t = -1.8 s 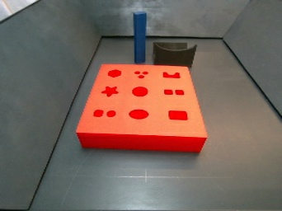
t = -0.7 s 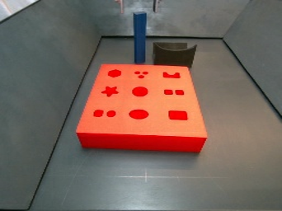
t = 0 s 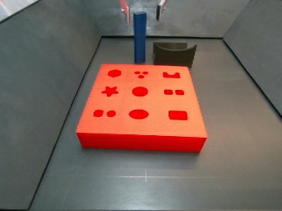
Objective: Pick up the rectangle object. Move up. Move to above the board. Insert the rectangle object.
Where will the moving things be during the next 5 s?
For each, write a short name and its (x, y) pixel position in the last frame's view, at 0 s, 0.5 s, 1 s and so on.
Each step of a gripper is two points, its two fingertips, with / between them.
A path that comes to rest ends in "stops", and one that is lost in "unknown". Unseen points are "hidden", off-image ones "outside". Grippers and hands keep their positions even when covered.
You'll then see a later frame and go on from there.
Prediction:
blue rectangular peg: (140, 37) (140, 37) (141, 37) (142, 36) (144, 36) (146, 24) (147, 13) (147, 5) (144, 3) (141, 6) (139, 9)
gripper: (158, 21)/(131, 23) (157, 29)/(131, 32) (150, 30)/(139, 32) (152, 29)/(141, 30) (151, 29)/(140, 31) (152, 12)/(140, 14) outside outside outside outside outside

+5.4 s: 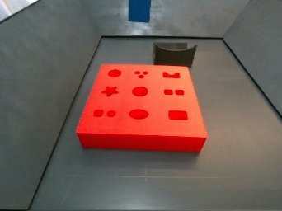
blue rectangular peg: (140, 10) (149, 11) (168, 16) (180, 22) (196, 29) (211, 36) (218, 44) (215, 52) (213, 57) (210, 61) (206, 66)
gripper: outside outside outside outside outside (233, 20)/(206, 17) (235, 40)/(210, 37) (231, 49)/(206, 47) (230, 51)/(205, 49) (227, 56)/(202, 54) (223, 62)/(199, 60)

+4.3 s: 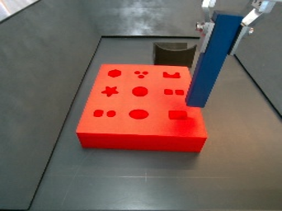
blue rectangular peg: (212, 59) (208, 64) (204, 68) (200, 72) (198, 74) (197, 75) (197, 76) (196, 76) (196, 76) (194, 76) (192, 77)
gripper: (228, 53)/(204, 51) (224, 61)/(200, 59) (220, 64)/(196, 62) (215, 67)/(192, 65) (214, 68)/(190, 66) (212, 70)/(189, 68) (212, 71)/(188, 69) (212, 71)/(188, 69) (211, 71)/(188, 68) (210, 71)/(186, 69) (206, 71)/(183, 69)

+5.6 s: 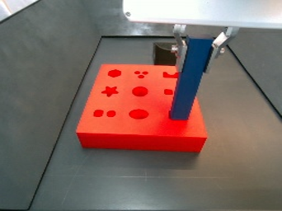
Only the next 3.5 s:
blue rectangular peg: (190, 77) (190, 77) (190, 76) (189, 78) (188, 81) (188, 83) (187, 85) (186, 87)
gripper: (205, 70)/(182, 70) (205, 70)/(182, 69) (206, 70)/(182, 69) (203, 73)/(180, 71) (202, 77)/(179, 75) (202, 80)/(180, 79) (199, 86)/(177, 85) (197, 90)/(176, 88)

